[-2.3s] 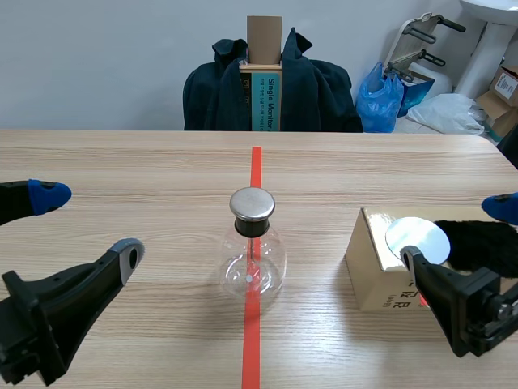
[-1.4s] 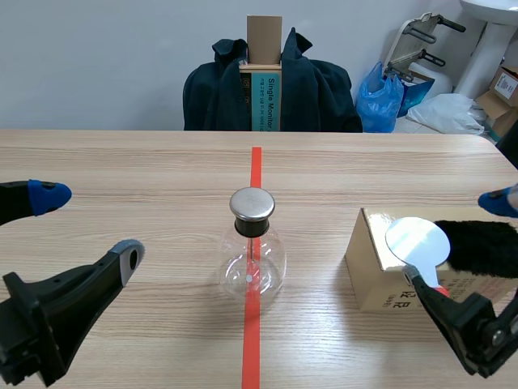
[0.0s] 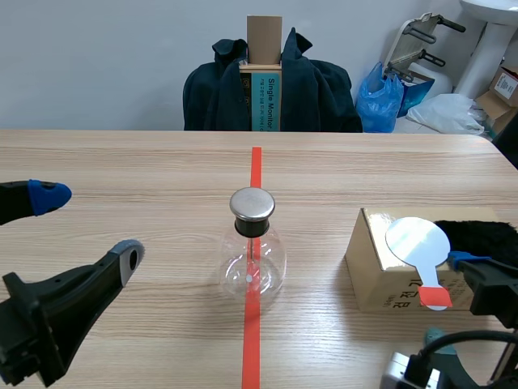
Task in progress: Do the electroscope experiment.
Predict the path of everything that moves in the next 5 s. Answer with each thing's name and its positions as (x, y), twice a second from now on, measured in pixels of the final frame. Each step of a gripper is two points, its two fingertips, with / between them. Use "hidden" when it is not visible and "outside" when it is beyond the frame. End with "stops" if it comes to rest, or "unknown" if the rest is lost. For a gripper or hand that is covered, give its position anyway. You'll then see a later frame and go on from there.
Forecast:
white round paddle with red-taped handle: (421, 255) (421, 254) (422, 252) (445, 214) (505, 114) hidden hidden hidden (323, 124) (312, 157) (316, 179)
robot's left gripper: (55, 197)/(121, 239) (55, 197)/(121, 239) (55, 197)/(121, 239) (55, 197)/(121, 239) (89, 231)/(89, 231) (115, 240)/(115, 240) (185, 259)/(185, 259) (194, 262)/(194, 262) stops
robot's right gripper: (419, 332)/(440, 264) (412, 309)/(433, 242) (428, 279)/(431, 270) (451, 241)/(452, 240) outside outside outside outside (375, 91)/(376, 90) (309, 189)/(309, 188) (323, 203)/(323, 203)

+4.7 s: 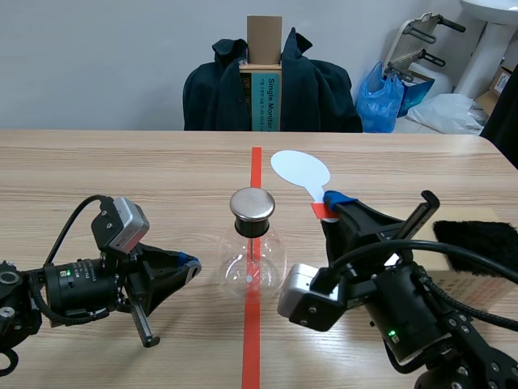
white round paddle with red-taped handle: (305, 178) (323, 179) (289, 189) (271, 194) (279, 192) (294, 187) (286, 190) (284, 190) (286, 189) (304, 174) (388, 101)
robot's right gripper: (314, 203)/(314, 203) (330, 202)/(330, 201) (308, 210)/(308, 209) (275, 228)/(275, 227) (278, 225)/(279, 225) (327, 205)/(328, 205) (316, 208)/(316, 208) (274, 228)/(274, 227) (270, 230)/(270, 230) (313, 209)/(313, 209) (366, 163)/(367, 163)

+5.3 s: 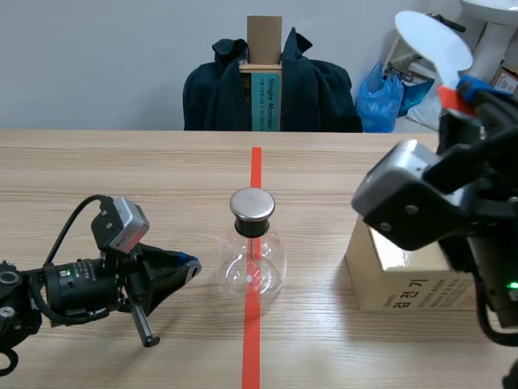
white round paddle with red-taped handle: (438, 57) hidden hidden hidden (512, 239) (510, 272) (508, 273) (491, 271) (489, 271) (489, 267) (490, 263)
robot's left gripper: (194, 262)/(194, 262) (188, 258)/(188, 258) (66, 296)/(73, 352) (47, 259)/(58, 355) (48, 262)/(59, 357) (48, 262)/(59, 357) (49, 264)/(60, 359) stops
robot's right gripper: (448, 83)/(449, 82) outside outside outside (511, 296)/(512, 296) (504, 304)/(504, 303) outside (494, 308)/(494, 308) (505, 309)/(506, 308) (512, 302)/(513, 301) (497, 297)/(498, 296)

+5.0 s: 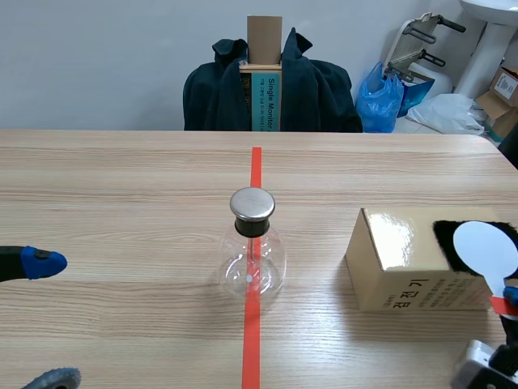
white round paddle with red-taped handle: (490, 263) hidden hidden hidden hidden hidden hidden hidden (335, 131) (321, 178) (290, 188)
robot's left gripper: (50, 265)/(63, 359) (50, 264)/(63, 359) (50, 264)/(63, 359) (50, 265)/(63, 359) (53, 268)/(68, 363) (150, 270)/(150, 270) (189, 259)/(189, 259) stops
robot's right gripper: (497, 297)/(498, 296) (505, 294)/(505, 293) outside outside outside outside outside (400, 45)/(401, 44) (341, 172)/(342, 171) (332, 201)/(332, 200) (305, 211)/(305, 210)

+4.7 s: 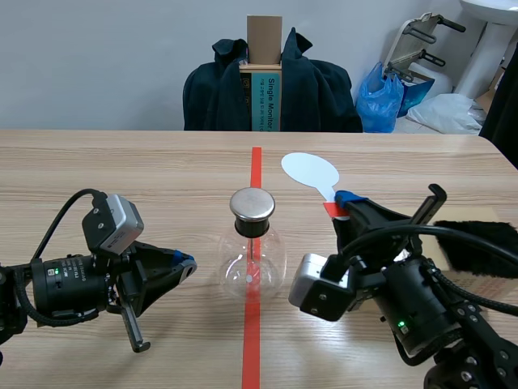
white round paddle with red-taped handle: (315, 179) (274, 194) (256, 206) (270, 199) (273, 198) (267, 200) (261, 203) (258, 205) (274, 198) (318, 183) (298, 187)
robot's right gripper: (324, 203)/(325, 202) (291, 218)/(291, 217) (276, 229)/(276, 228) (277, 228)/(277, 227) (330, 204)/(330, 204) (336, 203)/(336, 202) (287, 222)/(287, 221) (276, 229)/(276, 228) (290, 220)/(290, 219) (343, 201)/(343, 200) (327, 205)/(327, 204)

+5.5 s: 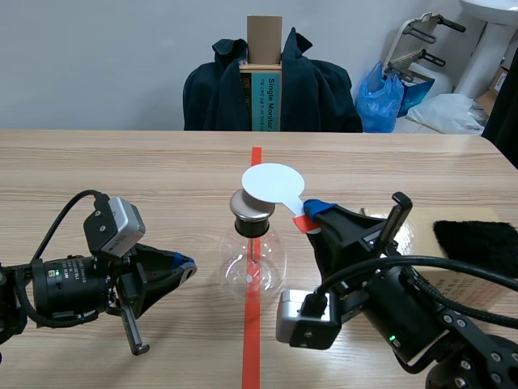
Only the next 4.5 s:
white round paddle with red-taped handle: (278, 192) (277, 192) (276, 193) (284, 190) (293, 186) (322, 179) (330, 177) (280, 191) (273, 195) (297, 186)
robot's right gripper: (295, 215)/(295, 215) (292, 217)/(293, 216) (292, 217)/(293, 216) (292, 217)/(293, 216) (294, 216)/(294, 215) (334, 201)/(334, 200) (337, 200)/(337, 199) (296, 215)/(296, 214) (289, 219)/(289, 218) (309, 209)/(309, 208)

